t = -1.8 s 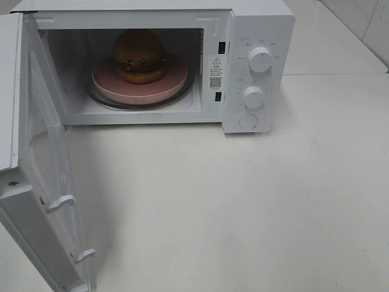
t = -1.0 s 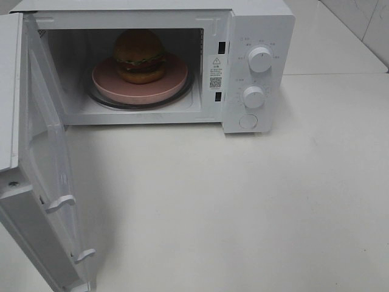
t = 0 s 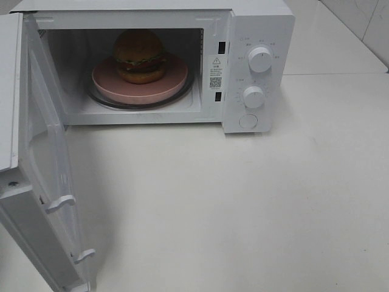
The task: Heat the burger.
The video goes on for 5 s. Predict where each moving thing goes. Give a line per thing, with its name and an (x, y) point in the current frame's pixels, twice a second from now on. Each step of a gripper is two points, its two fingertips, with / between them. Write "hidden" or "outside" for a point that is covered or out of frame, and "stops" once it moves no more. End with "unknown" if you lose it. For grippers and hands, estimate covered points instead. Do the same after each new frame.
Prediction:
white microwave door: (36, 152) (36, 152) (36, 152) (36, 152) (66, 140) (105, 115) (122, 93) (126, 83) (127, 79) (128, 77) (128, 76)
left gripper: outside outside outside outside (50, 125)/(52, 130) (82, 108)/(84, 113) (126, 90)/(129, 95) (157, 78)/(160, 82) (183, 67)/(186, 70) (202, 62)/(206, 65) (209, 67)/(213, 70)

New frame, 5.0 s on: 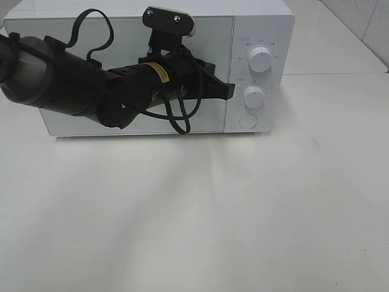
left gripper: (209, 67)/(213, 70) (225, 87)/(231, 91) (234, 152)/(241, 158) (121, 138)/(164, 151) (53, 130)/(117, 147) outside outside outside outside outside outside

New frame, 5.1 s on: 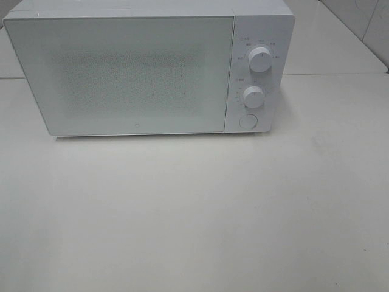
right gripper: outside outside outside outside outside outside (327, 100)/(384, 102) (298, 99)/(356, 101) (261, 98)/(321, 100) (245, 95)/(302, 96) (239, 93)/(290, 95)

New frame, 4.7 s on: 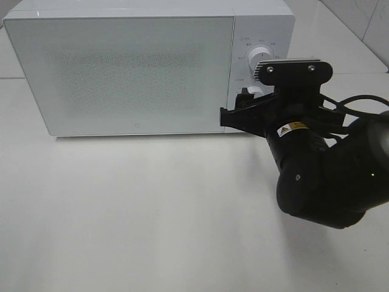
right gripper: (244, 92)/(298, 94) (234, 93)/(284, 95) (231, 94)/(278, 95) (232, 96)/(277, 97) (237, 96)/(270, 97) (243, 94)/(263, 96) (247, 92)/(259, 100) (250, 89)/(255, 103) (254, 87)/(250, 106) stops

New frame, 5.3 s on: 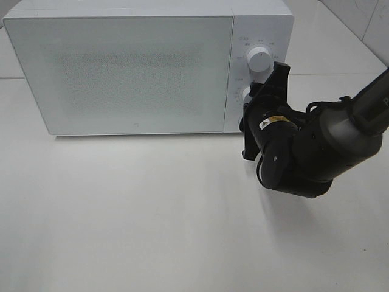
right gripper: (255, 87)/(249, 106) (257, 80)/(248, 115) (250, 88)/(253, 131) (245, 111)/(264, 141) (261, 127)/(280, 127) (278, 143)/(295, 113) (356, 136)/(371, 139) outside outside outside outside

